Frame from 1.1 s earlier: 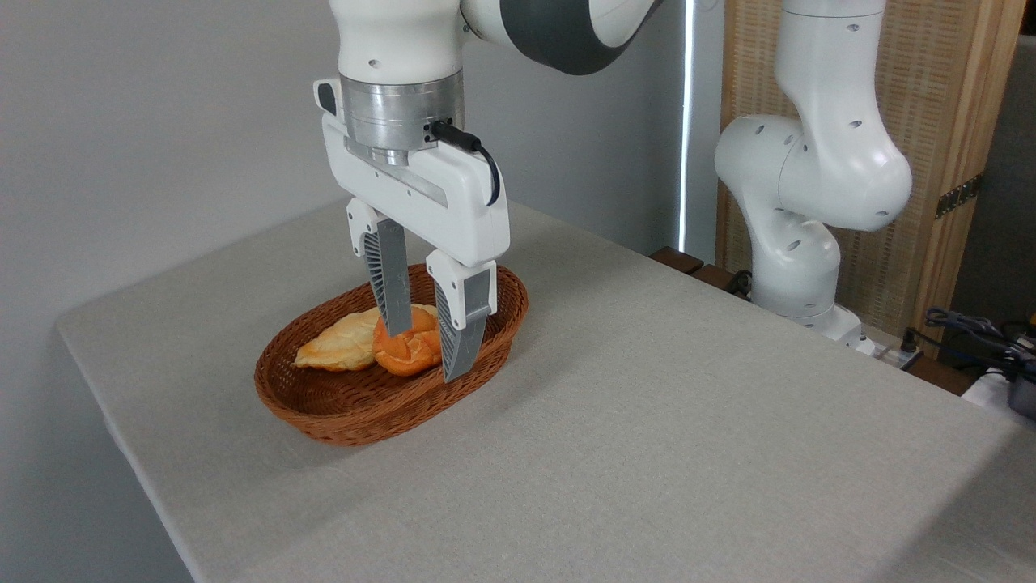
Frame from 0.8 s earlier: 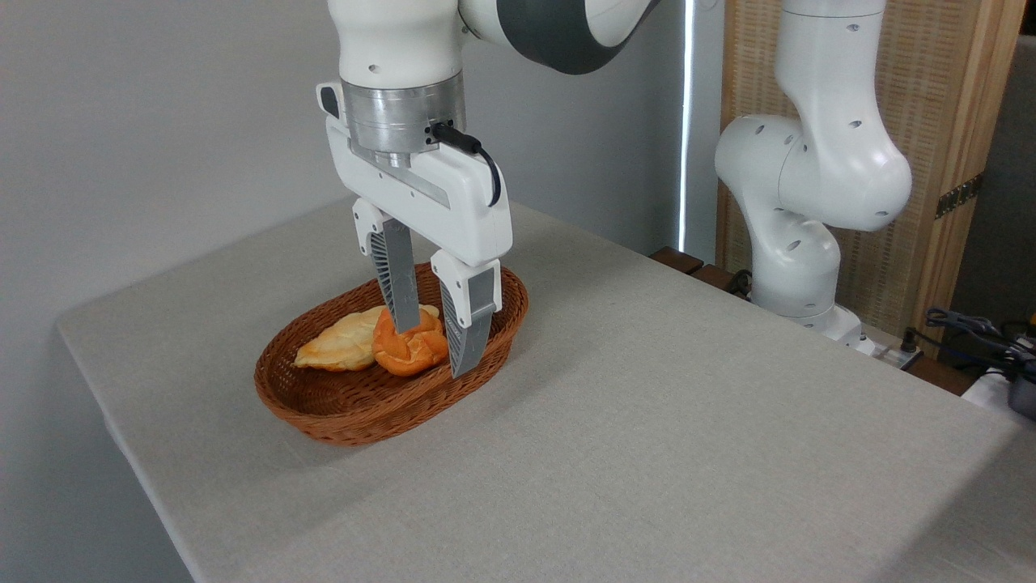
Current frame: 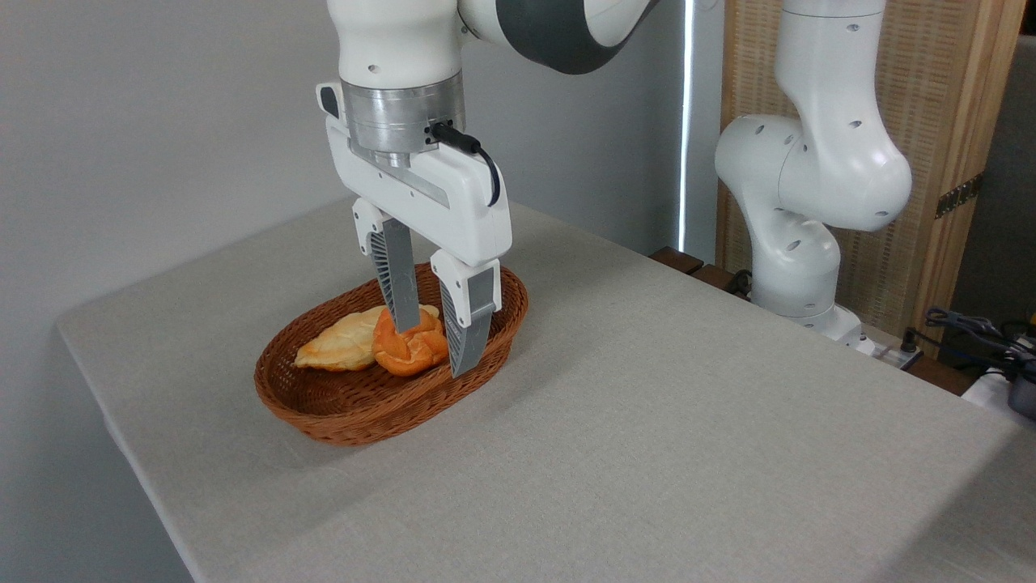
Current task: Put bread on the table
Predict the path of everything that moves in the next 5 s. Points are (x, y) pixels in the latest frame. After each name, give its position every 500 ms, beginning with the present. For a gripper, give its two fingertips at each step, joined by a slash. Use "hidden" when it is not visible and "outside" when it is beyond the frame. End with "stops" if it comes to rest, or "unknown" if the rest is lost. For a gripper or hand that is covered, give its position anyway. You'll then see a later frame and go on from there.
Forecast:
orange knotted bread roll: (410, 342) (410, 342) (410, 342) (410, 342) (407, 343) (402, 345) (400, 354) (411, 389) (422, 425) (378, 451) (343, 465)
robot gripper: (406, 332)/(458, 377) (397, 322)/(444, 368) (390, 313)/(413, 345) (397, 322)/(417, 354) (400, 328)/(417, 359) (396, 329)/(411, 356) (394, 332)/(409, 358) (396, 341)/(423, 372) (398, 350)/(437, 387) (393, 354)/(437, 397) (388, 356)/(434, 402)

